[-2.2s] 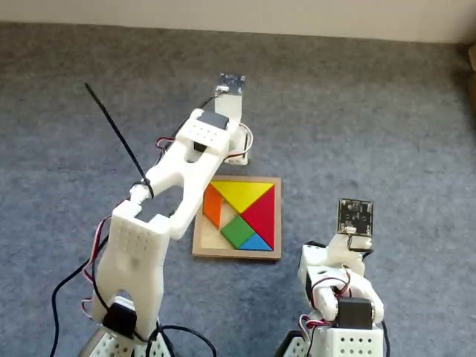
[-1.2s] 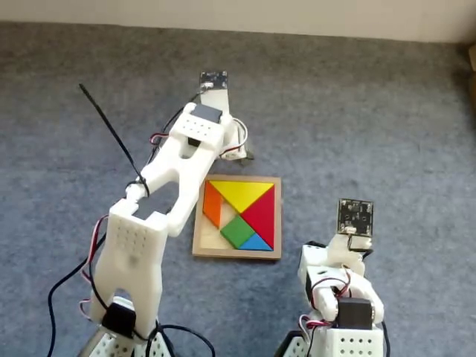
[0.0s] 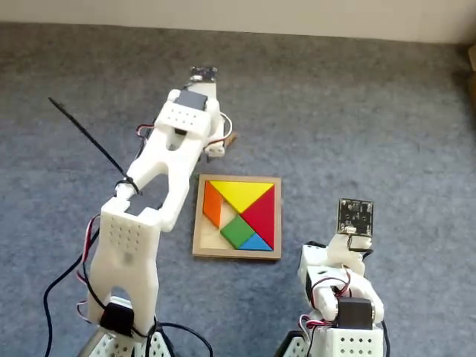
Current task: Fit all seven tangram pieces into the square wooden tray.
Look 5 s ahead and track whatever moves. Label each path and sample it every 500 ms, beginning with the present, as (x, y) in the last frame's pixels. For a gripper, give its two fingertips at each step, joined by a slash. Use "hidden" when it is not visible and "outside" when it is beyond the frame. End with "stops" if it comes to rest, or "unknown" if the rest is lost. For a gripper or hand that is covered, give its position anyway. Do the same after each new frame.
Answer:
small tan wooden triangle: (224, 141) (224, 141) (224, 141) hidden hidden hidden hidden hidden (208, 166) stops
left gripper: (199, 159)/(210, 160) (202, 140)/(214, 140) (199, 141)/(211, 144) (204, 154)/(217, 161) (209, 167)/(223, 177) (209, 164)/(222, 172) (214, 161)/(228, 168) (212, 160)/(226, 166) (201, 162)/(215, 167) (200, 163)/(213, 169) (201, 166)/(213, 173)

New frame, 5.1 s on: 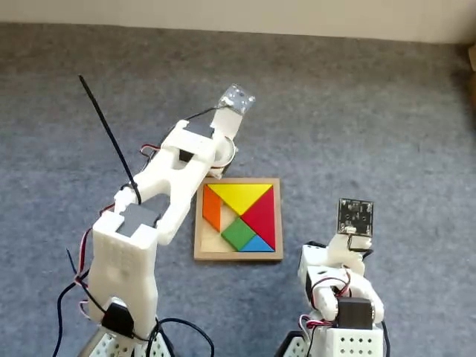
small tan wooden triangle: (206, 169) (188, 185) hidden hidden hidden hidden hidden hidden (176, 190) (182, 193) (192, 197)
square wooden tray: (239, 219) (239, 227) (239, 231) stops
left gripper: (201, 167)/(213, 174) (182, 184)/(196, 194) (164, 194)/(187, 202) (151, 196)/(188, 197) (151, 196)/(187, 196) (153, 195)/(187, 195) (155, 195)/(186, 194) (156, 194)/(185, 196) (162, 190)/(183, 194) (173, 189)/(188, 196) (187, 189)/(197, 202)

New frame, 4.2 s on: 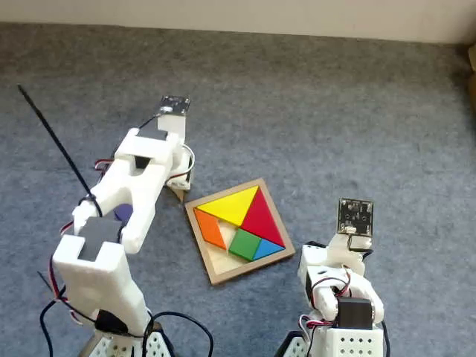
small tan wooden triangle: (176, 190) (186, 194) (196, 199) (223, 223) (229, 236) (229, 237) (228, 237) (228, 237) (228, 237) (228, 235) (227, 232)
left gripper: (165, 188)/(182, 192) (179, 189)/(191, 198) (192, 190)/(200, 205) (223, 215)/(223, 232) (225, 224)/(223, 242) (207, 221)/(211, 237) (186, 217)/(198, 229) (186, 219)/(198, 230) (201, 235)/(210, 244) (180, 231)/(190, 238) (150, 221)/(163, 226)

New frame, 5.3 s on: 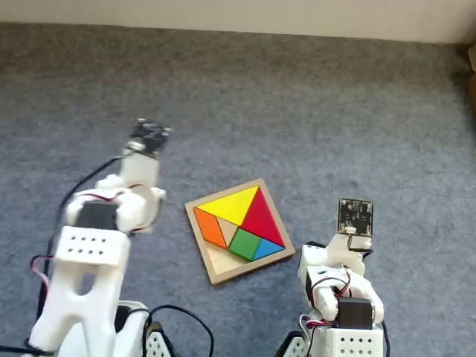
purple triangle: hidden (130, 213) (128, 213) (126, 213) (130, 212) (144, 212) (177, 216) (202, 227) (222, 239) stops
left gripper: (132, 214)/(146, 219) (108, 217)/(147, 223) (105, 215)/(144, 220) (110, 210)/(139, 217) (116, 210)/(144, 217) (132, 207)/(159, 215) (166, 207)/(191, 212) (191, 225)/(214, 217) (211, 239)/(233, 225) (212, 239)/(239, 222) (205, 225)/(255, 185)

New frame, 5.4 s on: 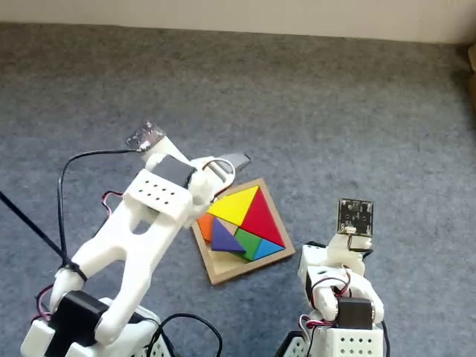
purple triangle: (224, 239) (224, 239) (224, 239) (224, 239) (224, 240) (223, 241) (220, 248) (224, 259) stops
left gripper: (195, 207)/(250, 158) (195, 208)/(255, 168) (190, 210)/(213, 200) (195, 212)/(205, 210) (216, 226)/(224, 224) (221, 239)/(229, 240) (218, 246)/(227, 246) (215, 245)/(223, 245) (202, 234)/(211, 234) (183, 221)/(195, 219) (170, 216)/(184, 212)

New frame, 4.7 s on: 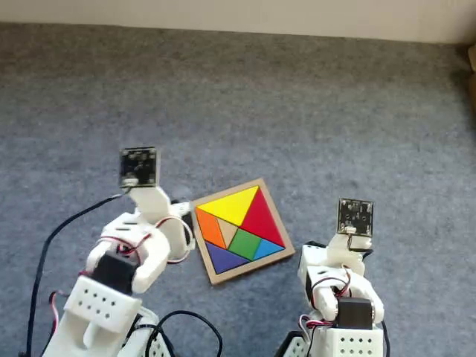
left gripper: (173, 216)/(187, 212) (168, 217)/(182, 212) (162, 218)/(177, 211) (156, 219)/(173, 211) (153, 240)/(167, 237) (149, 252)/(161, 251) (147, 251)/(159, 249) (151, 253)/(163, 252) (154, 254)/(166, 254) stops

